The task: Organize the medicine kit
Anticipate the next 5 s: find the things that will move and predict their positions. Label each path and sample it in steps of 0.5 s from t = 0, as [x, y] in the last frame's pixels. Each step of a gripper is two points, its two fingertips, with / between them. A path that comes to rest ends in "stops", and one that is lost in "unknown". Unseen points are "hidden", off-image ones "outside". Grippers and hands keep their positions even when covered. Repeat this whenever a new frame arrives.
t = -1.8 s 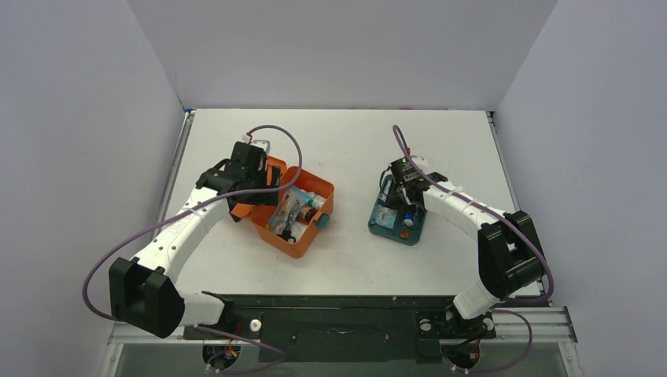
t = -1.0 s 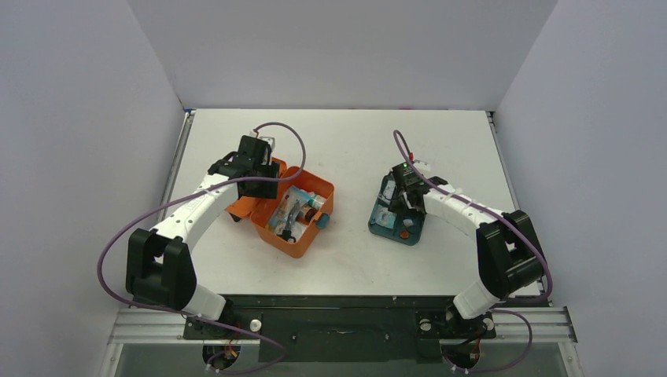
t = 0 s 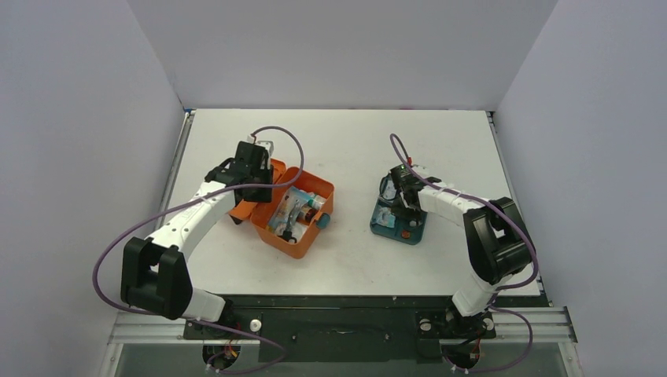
orange medicine box with hinged lid: [285, 209] [281, 211] [286, 214] [302, 218] [313, 220] [318, 222] stops
teal insert tray with medical supplies: [400, 210] [404, 205] [403, 196] [394, 187] [384, 189] [377, 190] [361, 194] [346, 202] [343, 207] [343, 209] [343, 212]
robot's left gripper: [264, 198]/[269, 198] [265, 206]/[268, 206] [275, 212]/[277, 212] [294, 218]/[296, 218] [307, 219]/[309, 219] [313, 216]/[323, 215] [291, 206]/[307, 206] [265, 213]/[285, 214] [254, 217]/[275, 218] stops
robot's right gripper: [399, 216]/[399, 216] [401, 213]/[401, 213] [404, 203]/[404, 203] [391, 191]/[391, 191] [383, 196]/[383, 196] [378, 196]/[378, 196] [362, 198]/[362, 198] [346, 208]/[346, 208] [339, 208]/[339, 208] [341, 213]/[341, 213] [343, 218]/[343, 218]

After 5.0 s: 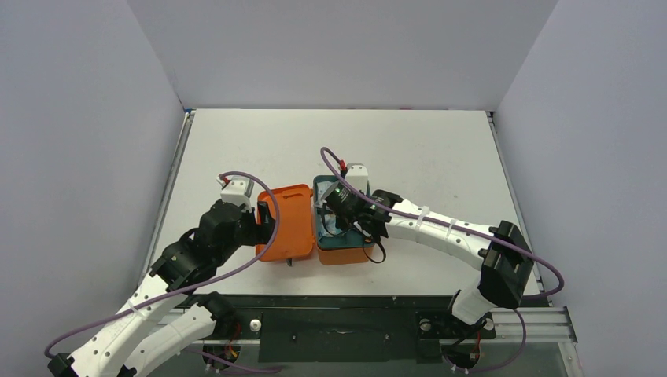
orange medicine box with hinged lid: [319, 224] [319, 224] [319, 224] [319, 224] [319, 224] [319, 224] [319, 224] [321, 220] [326, 220] [330, 225] [334, 226]
teal insert tray with medical supplies: [343, 212] [342, 214] [342, 215] [342, 215] [344, 215] [344, 215] [344, 215] [343, 214] [340, 222] [336, 235] [337, 237]
robot's left gripper: [254, 220]/[275, 222] [255, 220]/[276, 222] [256, 221]/[277, 223] [263, 231]/[283, 232] [279, 247]/[296, 249] [295, 269]/[305, 269] [302, 270]/[309, 270] [297, 264]/[303, 264] [289, 244]/[295, 243] [285, 239]/[290, 238] [289, 231]/[294, 231]
robot's right gripper: [343, 218]/[343, 218] [343, 220]/[343, 220] [343, 222]/[343, 222] [342, 221]/[348, 220] [359, 192]/[367, 192] [388, 167]/[393, 168] [371, 169]/[372, 169] [359, 177]/[360, 177] [359, 191]/[359, 191] [360, 203]/[360, 203] [371, 217]/[371, 217]

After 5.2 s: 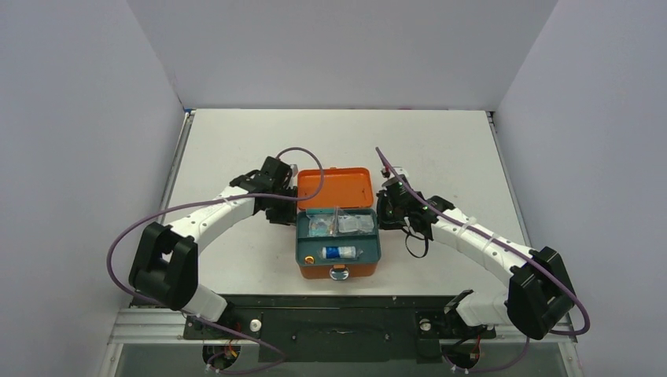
orange medicine box with hinged lid: [337, 226] [342, 221] [344, 220] [344, 220] [344, 220] [344, 220] [344, 220] [344, 219] [346, 217] [347, 211] [347, 206]
teal insert tray with medical supplies: [338, 237] [337, 231] [337, 229] [337, 229] [337, 229] [337, 229] [337, 229] [337, 228] [340, 226] stops
robot's left gripper: [293, 224]/[298, 224] [308, 194]/[313, 194] [310, 188]/[314, 188] [281, 189]/[291, 190] [286, 220]/[297, 221] [289, 226]/[298, 227] [295, 226]/[300, 226] [300, 225]/[303, 225] stops
robot's right gripper: [375, 222]/[375, 222] [380, 229]/[380, 229] [388, 221]/[391, 222] [401, 214]/[405, 216] [408, 211]/[412, 213] [404, 204]/[408, 207] [407, 206]/[407, 206] [402, 199]/[402, 199] [394, 191]/[394, 191] [393, 175]/[393, 175] [390, 161]/[390, 161]

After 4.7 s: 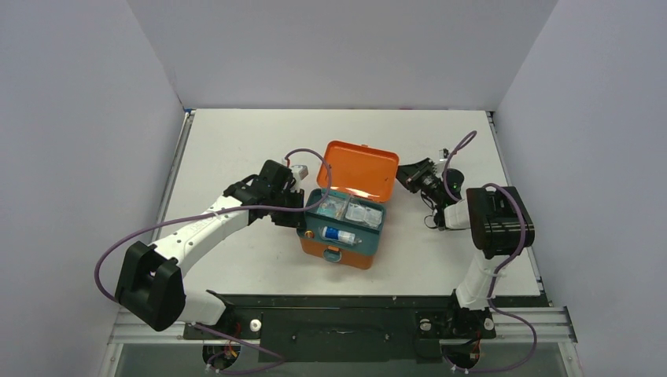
orange medicine box with hinged lid: [347, 208] [347, 206] [344, 211] [342, 216] [341, 222] [340, 225] [340, 226] [340, 226] [340, 226] [340, 223] [346, 219]
robot's left gripper: [304, 226]/[306, 226] [304, 226]/[306, 226] [303, 224]/[305, 225] [303, 207]/[312, 207] [286, 214]/[296, 214] [279, 220]/[292, 220] [282, 206]/[300, 206] [298, 175]/[316, 176] [315, 173]/[331, 175] [319, 182]/[332, 183] [312, 192]/[325, 193]
robot's right gripper: [390, 168]/[390, 168] [388, 158]/[388, 158] [375, 163]/[375, 163] [373, 170]/[373, 170] [372, 177]/[372, 177] [367, 189]/[367, 189] [387, 208]/[390, 208] [384, 242]/[384, 242] [363, 273]/[363, 273] [360, 259]/[360, 259] [372, 241]/[372, 241]

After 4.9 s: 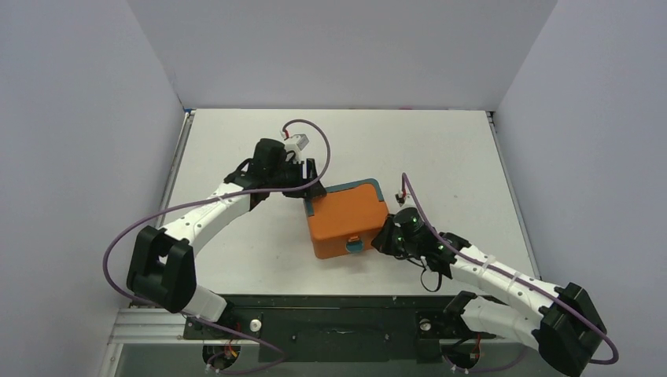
orange medicine box with hinged lid: [346, 219] [342, 218] [340, 218] [340, 218] [339, 218] [330, 223] [321, 228] [321, 228] [324, 229] [329, 231] [332, 232]
robot's left gripper: [312, 191]/[325, 192] [302, 207]/[315, 209] [288, 225]/[302, 227] [290, 201]/[307, 204] [306, 190]/[323, 193] [309, 191]/[325, 194] [295, 211]/[311, 215] [290, 220]/[307, 223] [294, 222]/[308, 224] [300, 231]/[313, 232] [303, 233]/[316, 234]
robot's right gripper: [372, 242]/[372, 242] [369, 235]/[369, 235] [368, 233]/[368, 233] [385, 229]/[385, 229] [391, 202]/[391, 202] [370, 199]/[370, 199] [352, 188]/[352, 188] [368, 193]/[373, 195] [373, 219]/[378, 222] [369, 229]/[373, 233] [369, 232]/[373, 236]

